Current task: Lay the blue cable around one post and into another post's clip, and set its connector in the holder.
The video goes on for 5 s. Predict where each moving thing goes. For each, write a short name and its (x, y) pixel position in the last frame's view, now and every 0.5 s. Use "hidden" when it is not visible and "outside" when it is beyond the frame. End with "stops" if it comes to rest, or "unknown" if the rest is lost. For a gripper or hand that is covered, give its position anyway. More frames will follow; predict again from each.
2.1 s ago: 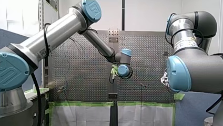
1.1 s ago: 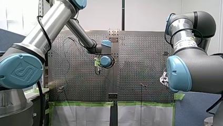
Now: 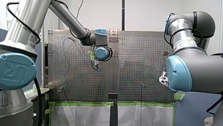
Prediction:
blue cable with connector: (99, 68) (98, 69) (98, 70) (97, 71) (97, 72) (97, 72) (97, 72) (98, 72) stops
robot's left gripper: (111, 52) (103, 49) (92, 48) (86, 45) (80, 49) (76, 62) (75, 59) (74, 53) (67, 46) (61, 38) (59, 37)

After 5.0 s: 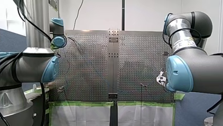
robot's left gripper: (59, 37) (59, 41) (63, 41) (65, 44) (63, 41) (64, 41) (64, 41) (66, 43) (67, 43) (65, 43) (65, 43)
robot's right gripper: (167, 81) (167, 81) (166, 81) (166, 81) (166, 81) (166, 81) (166, 81) (166, 81) (168, 80) (170, 76) (166, 70)

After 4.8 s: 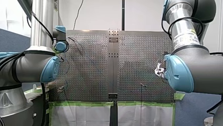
blue cable with connector: (100, 68) (102, 67) (103, 65) (105, 64) stops
robot's right gripper: (167, 73) (164, 64) (162, 58) (166, 51) (169, 53) (168, 54) stops

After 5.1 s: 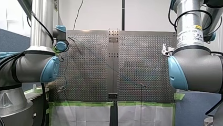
robot's left gripper: (65, 43) (65, 43) (65, 43) (65, 43) (65, 43) (66, 42) (65, 42) (65, 42) (65, 43) (64, 42) (61, 45)

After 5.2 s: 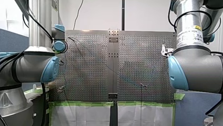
robot's left gripper: (62, 46) (65, 48) (66, 47) (71, 56) (75, 61) (79, 66) (83, 71) (90, 73) (95, 74) (99, 75) (99, 75)

